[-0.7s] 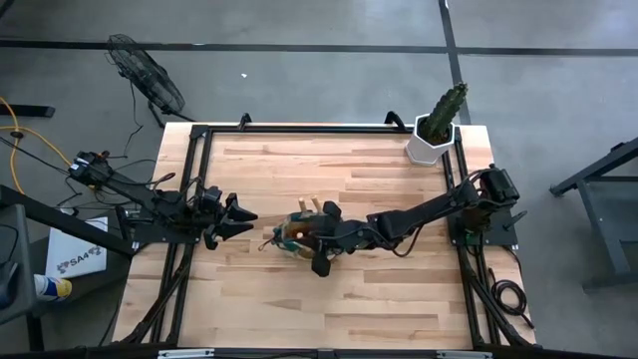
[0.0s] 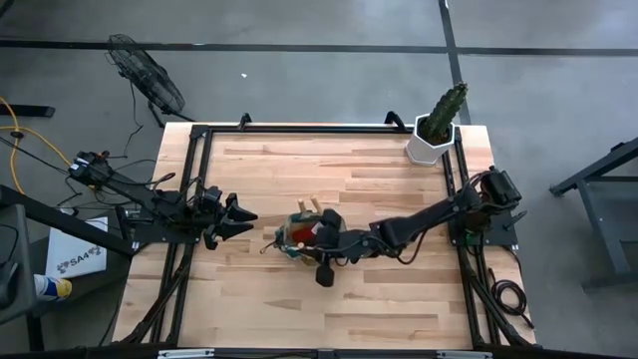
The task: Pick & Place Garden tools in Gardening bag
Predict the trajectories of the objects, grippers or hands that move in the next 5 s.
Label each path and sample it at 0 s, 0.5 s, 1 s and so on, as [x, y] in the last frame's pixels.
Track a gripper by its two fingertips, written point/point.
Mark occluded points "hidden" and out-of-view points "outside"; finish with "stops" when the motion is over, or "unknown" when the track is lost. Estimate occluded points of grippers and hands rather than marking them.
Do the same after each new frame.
robot's right gripper: [297, 250]/[297, 246] [296, 259]/[296, 254] [300, 257]/[300, 252] [302, 253]/[303, 247] [306, 254]/[306, 247] [314, 252]/[314, 245] [313, 249]/[313, 245] [305, 250]/[306, 250] [314, 242]/[314, 242] [355, 232]/[355, 232] [384, 217]/[384, 217]

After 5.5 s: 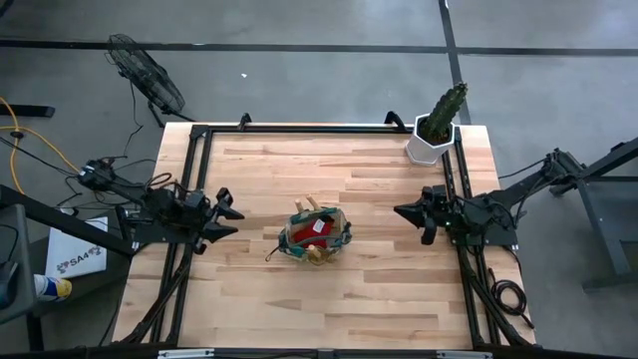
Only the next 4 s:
robot's left gripper: [245, 220]/[238, 232] [241, 214]/[235, 226] [246, 207]/[240, 218] [243, 211]/[236, 222] stops
robot's right gripper: [393, 209]/[393, 209] [402, 203]/[402, 203] [403, 199]/[403, 199] [400, 208]/[400, 208] stops

